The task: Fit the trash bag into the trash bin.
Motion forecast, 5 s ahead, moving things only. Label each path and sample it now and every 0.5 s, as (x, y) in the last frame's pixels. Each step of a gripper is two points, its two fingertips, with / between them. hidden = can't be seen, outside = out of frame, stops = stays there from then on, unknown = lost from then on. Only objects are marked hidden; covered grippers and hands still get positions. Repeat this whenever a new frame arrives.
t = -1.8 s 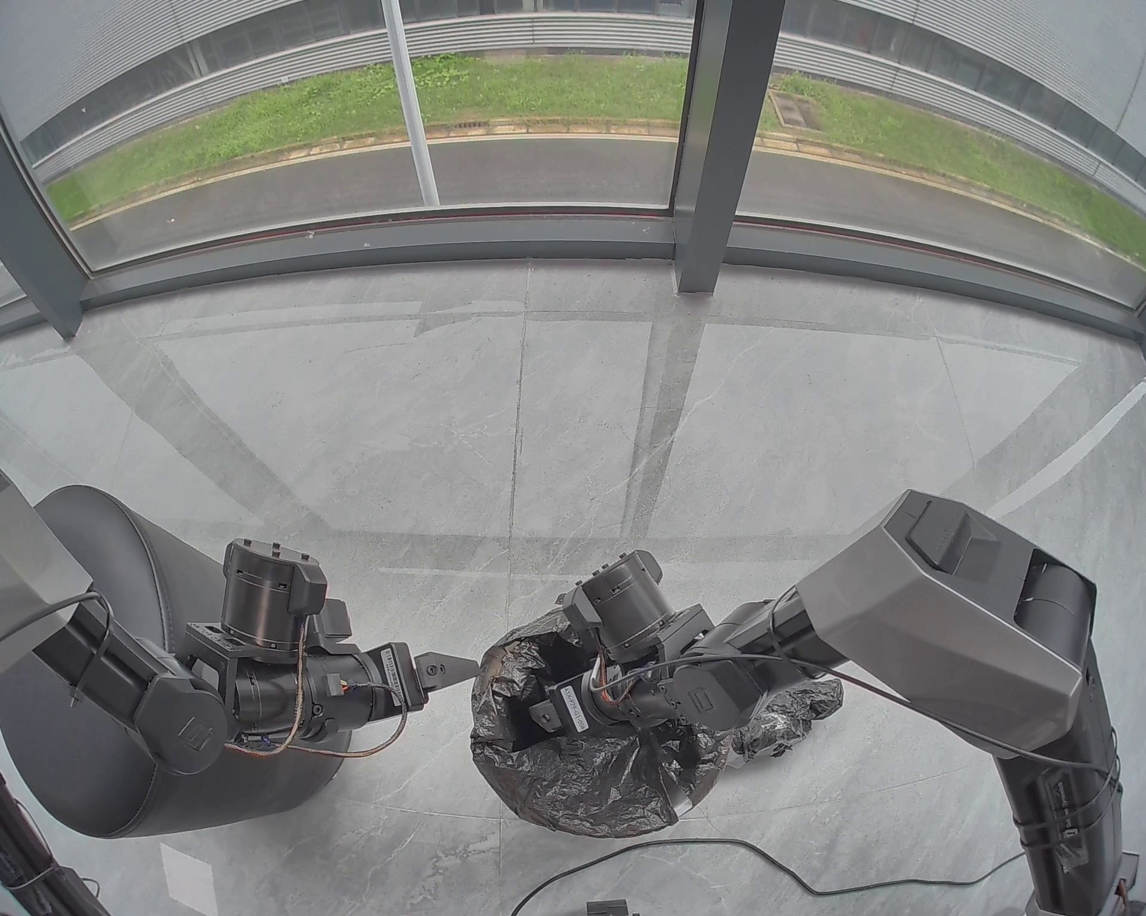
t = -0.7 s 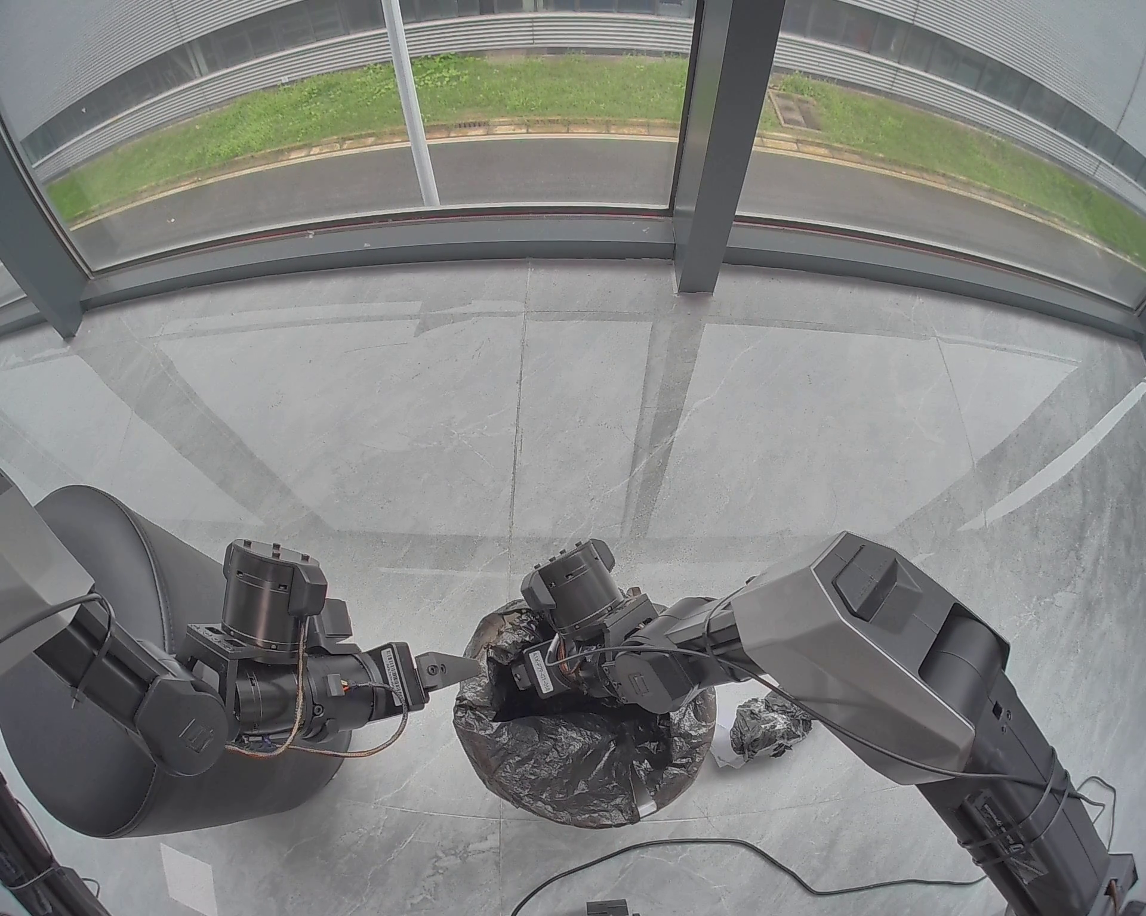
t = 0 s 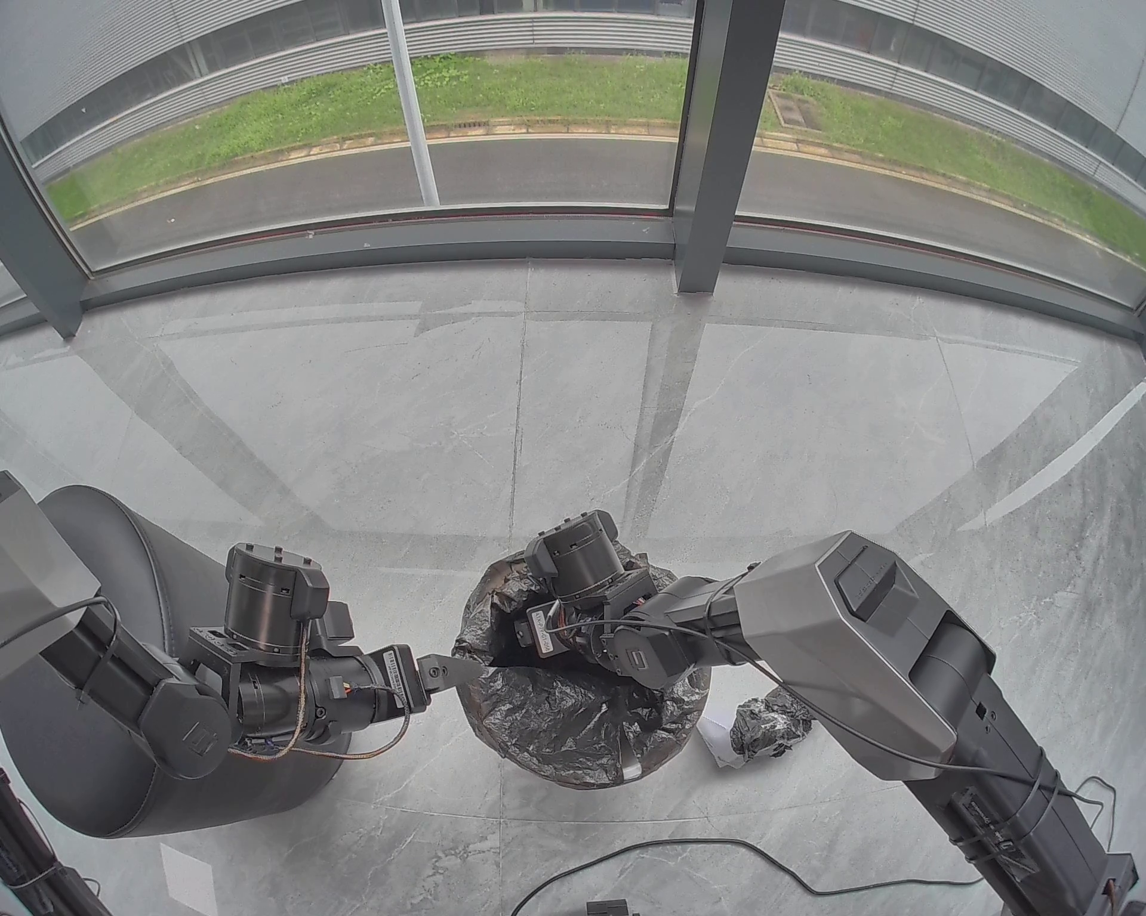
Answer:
robot's left gripper: (403, 695)/(480, 671) (405, 699)/(481, 676) (406, 703)/(482, 680) (404, 700)/(482, 678) (421, 701)/(502, 694) (534, 686)/(622, 688) (558, 688)/(643, 690) (546, 680)/(629, 684) (536, 653)/(629, 643) (433, 657)/(521, 648) (401, 665)/(485, 657)
robot's right gripper: (525, 619)/(604, 594) (534, 602)/(613, 581) (502, 624)/(589, 609) (637, 514)/(723, 522) (791, 562)/(847, 552) (782, 617)/(837, 604) (780, 630)/(835, 616) (778, 634)/(832, 619) (772, 638)/(827, 625) (757, 639)/(817, 615) (758, 663)/(835, 678)

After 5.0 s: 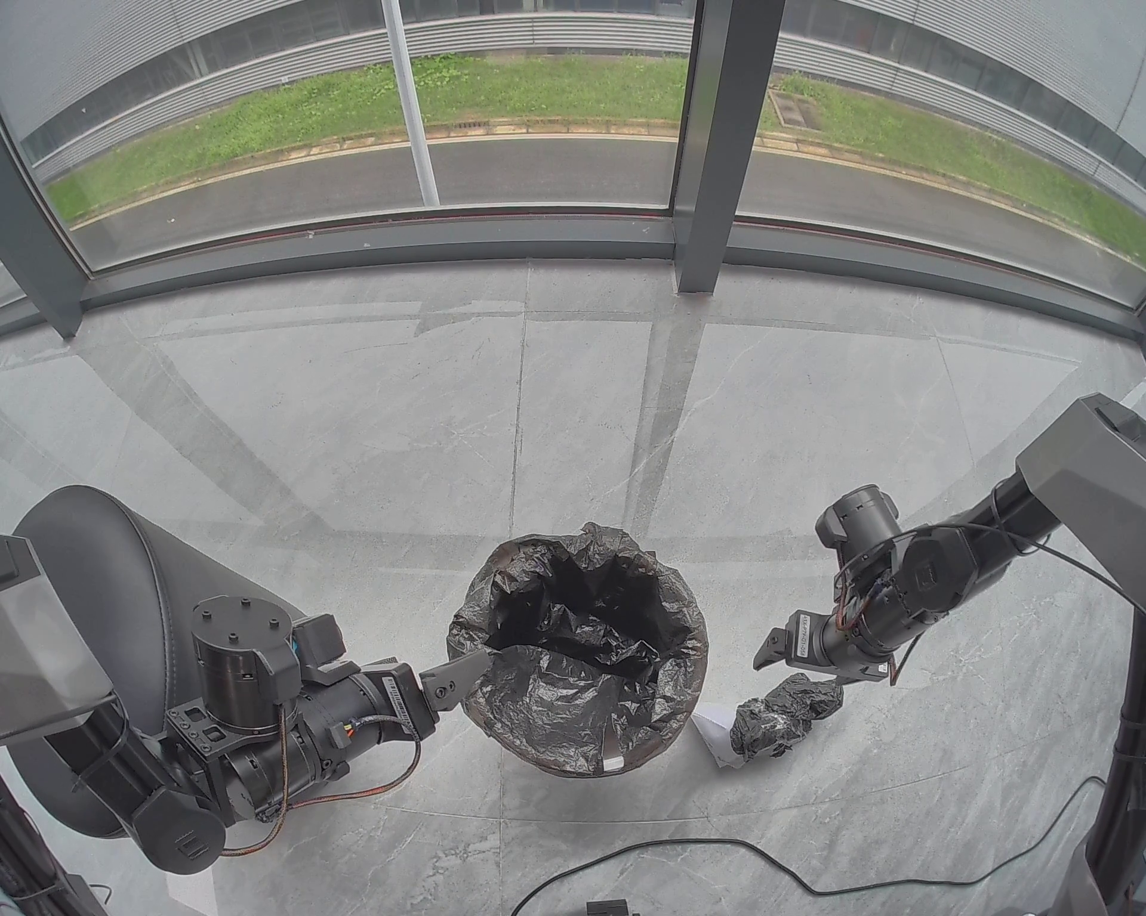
round trash bin lined with a black bag: (577, 655) (577, 655) (577, 655) (577, 655) (577, 655) (577, 655) (577, 655) (577, 655) (589, 632) (641, 598) (642, 595)
crumpled black bag with white paper: (772, 719) (772, 719) (772, 719) (772, 719) (772, 719) (772, 719) (772, 719) (772, 719) (777, 705) (811, 676) (812, 674)
robot's left gripper: (401, 665)/(485, 657) (395, 665)/(477, 654) (395, 672)/(474, 660) (396, 681)/(475, 669) (398, 688)/(477, 676) (400, 693)/(479, 682) (406, 690)/(484, 679) (410, 686)/(486, 674) stops
robot's right gripper: (758, 663)/(835, 678) (744, 635)/(822, 651) (761, 605)/(810, 559) (782, 696)/(810, 632) (777, 724)/(802, 660) (756, 665)/(781, 604) (792, 692)/(808, 642) (785, 693)/(800, 647) (787, 680)/(801, 632) (768, 675)/(798, 633) (780, 647)/(842, 648)

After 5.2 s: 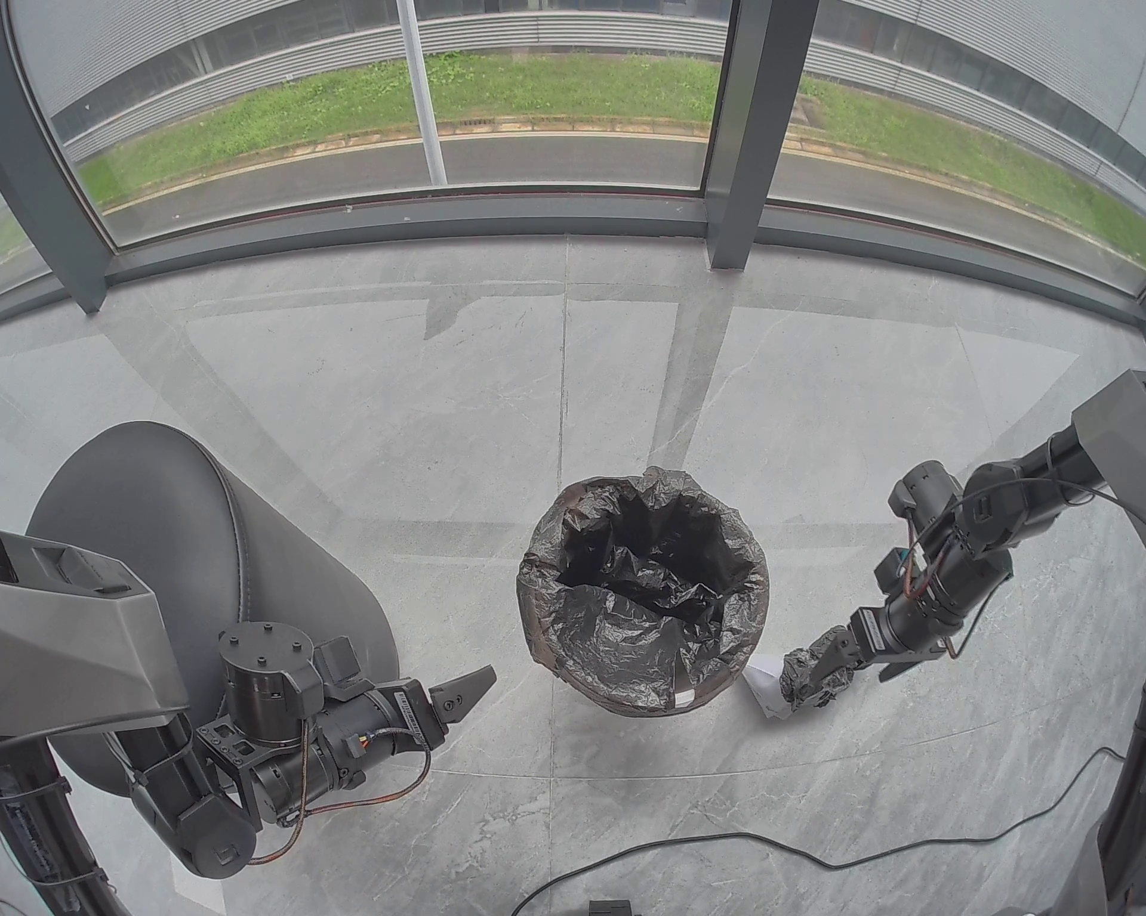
crumpled black bag with white paper: (813, 673) (813, 673) (813, 673) (813, 673) (813, 673) (813, 673) (811, 662) (808, 644) (808, 651) stops
robot's left gripper: (415, 685)/(492, 674) (421, 690)/(499, 681) (427, 696)/(506, 689) (431, 694)/(509, 688) (433, 696)/(511, 691) (435, 699)/(513, 694) (437, 704)/(515, 699) stops
robot's right gripper: (817, 681)/(883, 678) (864, 682)/(932, 696) (839, 709)/(912, 717) (839, 660)/(906, 673) (825, 648)/(892, 657) (807, 690)/(876, 689) (821, 802)/(891, 787) (796, 785)/(859, 775) (789, 721)/(856, 719) (789, 689)/(853, 689) (790, 663)/(853, 665)

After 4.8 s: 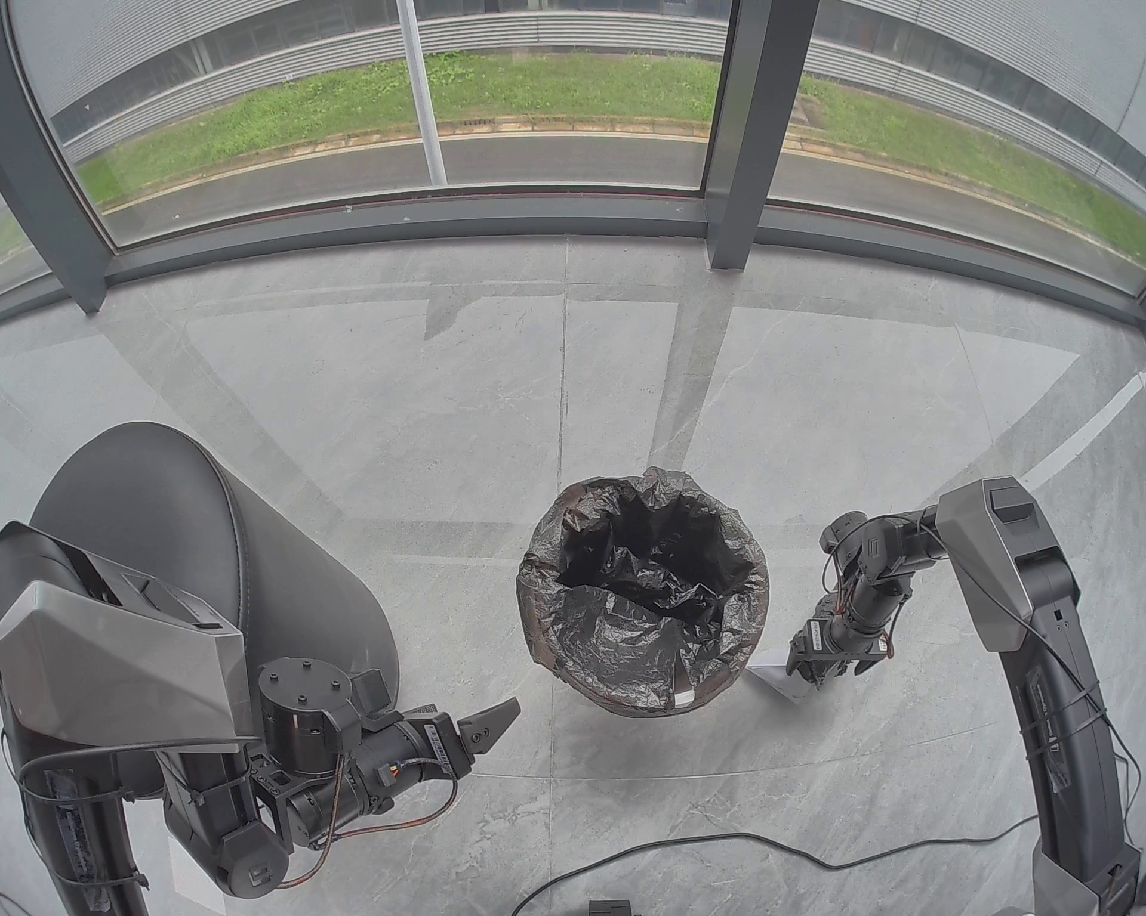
round trash bin lined with a black bag: (643, 594) (643, 594) (643, 594) (643, 594) (643, 594) (643, 594) (574, 601) (670, 632) (655, 608) stops
crumpled black bag with white paper: (811, 653) (811, 653) (815, 657) (818, 660) (827, 662) (820, 608) (770, 654) (751, 664) (662, 658) (647, 661) (647, 656)
robot's right gripper: (791, 672)/(854, 672) (789, 648)/(853, 651) (797, 646)/(860, 648) (812, 656)/(871, 660) (836, 660)/(841, 660) (825, 599)/(831, 600) (787, 659)/(796, 656) (794, 631)/(803, 629) (675, 619)/(683, 618) (641, 649)/(695, 641) (632, 614)/(721, 604)

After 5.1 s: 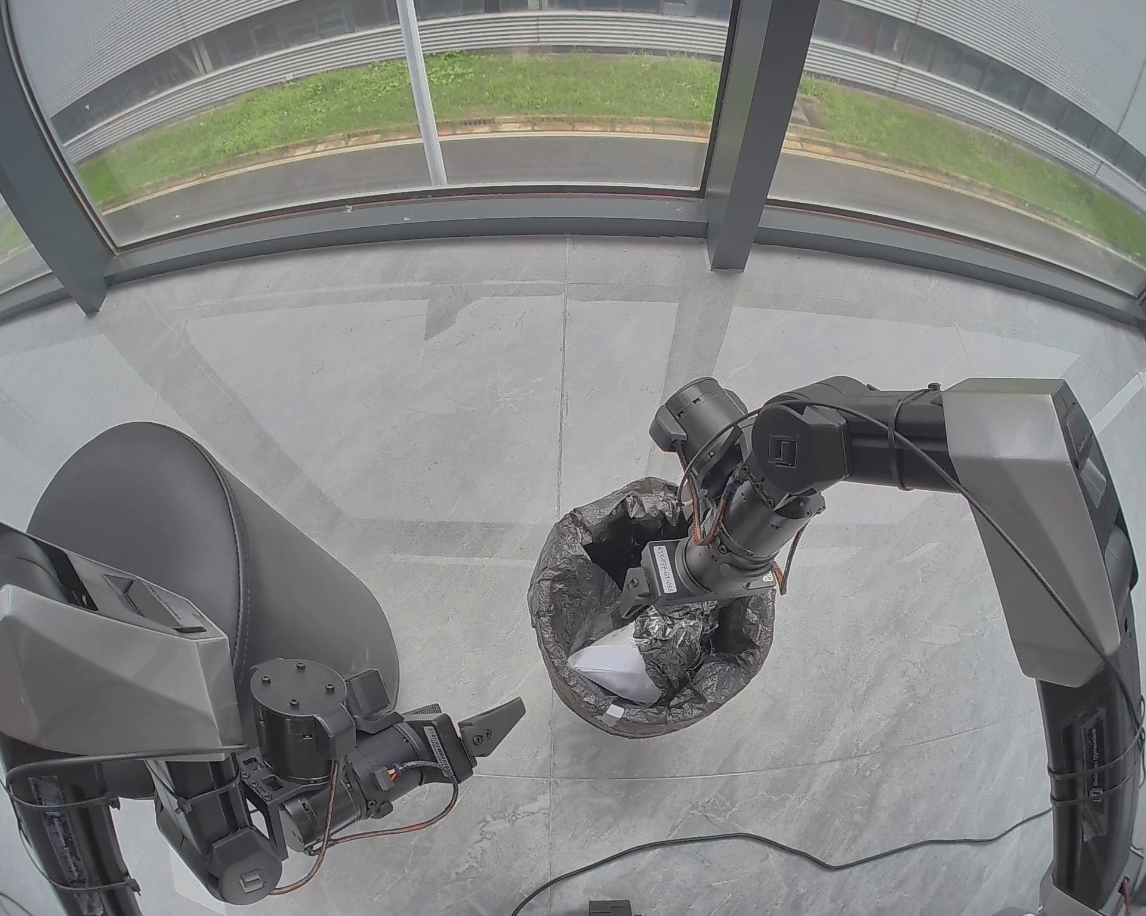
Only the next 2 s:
robot's left gripper: (443, 712)/(520, 707) (444, 714)/(521, 709) (444, 717)/(522, 712) (445, 718)/(523, 714) (433, 688)/(512, 683)
robot's right gripper: (629, 612)/(718, 602) (599, 640)/(683, 628) (626, 673)/(702, 662) (621, 650)/(699, 639) (681, 706)/(772, 672)

